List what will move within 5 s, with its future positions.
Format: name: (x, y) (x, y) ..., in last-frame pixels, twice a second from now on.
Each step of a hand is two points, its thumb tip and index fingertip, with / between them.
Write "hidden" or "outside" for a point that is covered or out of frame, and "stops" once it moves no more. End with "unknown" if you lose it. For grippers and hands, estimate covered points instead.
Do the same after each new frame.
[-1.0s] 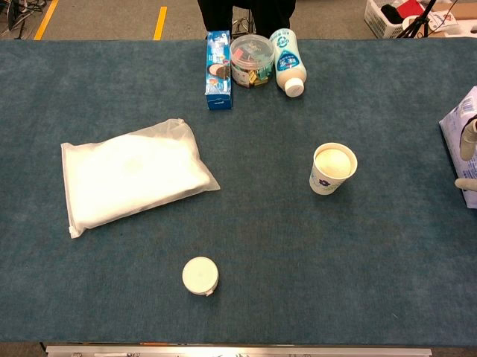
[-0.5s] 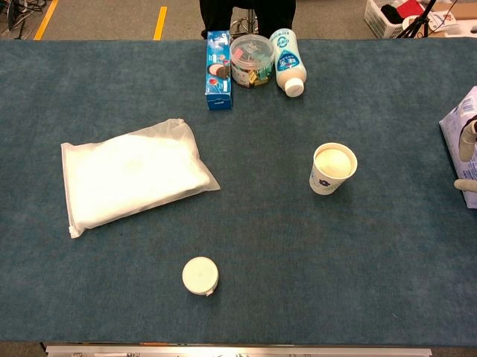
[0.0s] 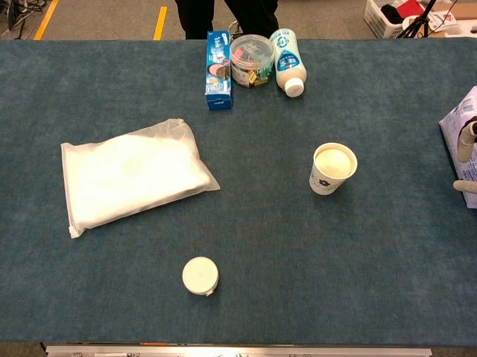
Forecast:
five-fingered robot hand: (455, 184)/(463, 161) (449, 193)/(429, 133) (458, 154)/(414, 140) (416, 154)/(375, 145) (383, 161)/(345, 156) (380, 158)/(342, 152) (365, 166)/(329, 160) (367, 165)/(330, 160) (369, 167)/(331, 162) (374, 169)/(342, 170) (378, 164)/(344, 164)

